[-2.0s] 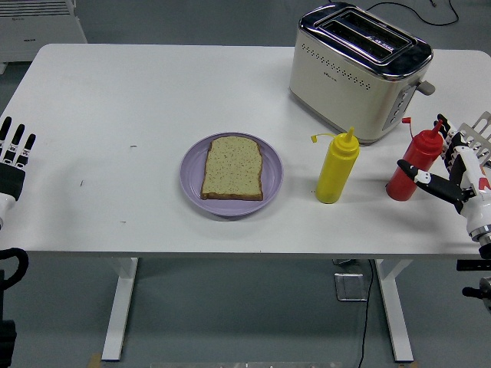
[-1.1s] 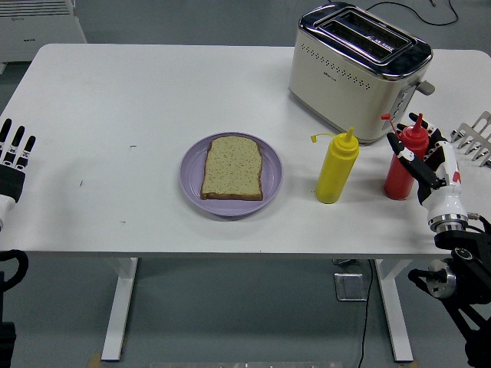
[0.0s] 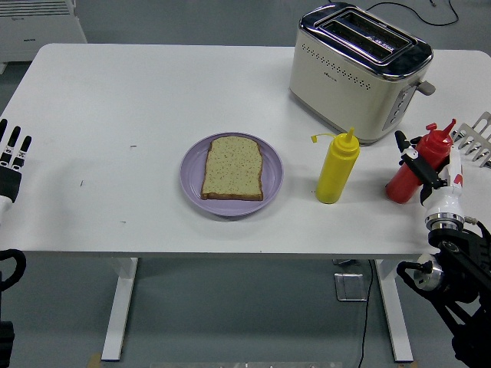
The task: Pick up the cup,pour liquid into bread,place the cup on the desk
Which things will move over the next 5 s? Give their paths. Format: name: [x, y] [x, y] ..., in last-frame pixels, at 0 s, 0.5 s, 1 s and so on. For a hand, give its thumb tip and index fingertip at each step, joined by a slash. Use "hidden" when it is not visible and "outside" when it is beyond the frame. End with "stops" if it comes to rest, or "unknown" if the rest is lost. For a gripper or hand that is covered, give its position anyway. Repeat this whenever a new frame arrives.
red squeeze bottle: [420, 165] [430, 153] [458, 58] [366, 25] [325, 34] [302, 49] [303, 45] [326, 12] [387, 9] [450, 38] [465, 97]
right hand: [398, 133]/[410, 142] [410, 120]/[423, 130] [420, 28]/[439, 35] [318, 35]/[326, 21] [291, 59]/[286, 32] [273, 81]/[261, 49] [273, 78]/[262, 46] [291, 33]/[289, 9] [340, 7]/[346, 0] [414, 12]/[425, 10] [444, 63]/[452, 66]

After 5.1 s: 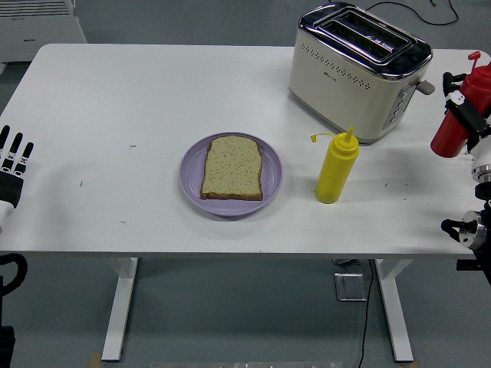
red squeeze bottle: [466, 110] [438, 137] [422, 149] [421, 158] [421, 163] stops
right hand: [447, 75]/[454, 79] [419, 103]/[428, 106] [404, 117]/[413, 119] [404, 127]/[412, 128] [406, 138]/[417, 132] [413, 152]/[437, 132] [460, 155]/[474, 131] outside outside outside outside

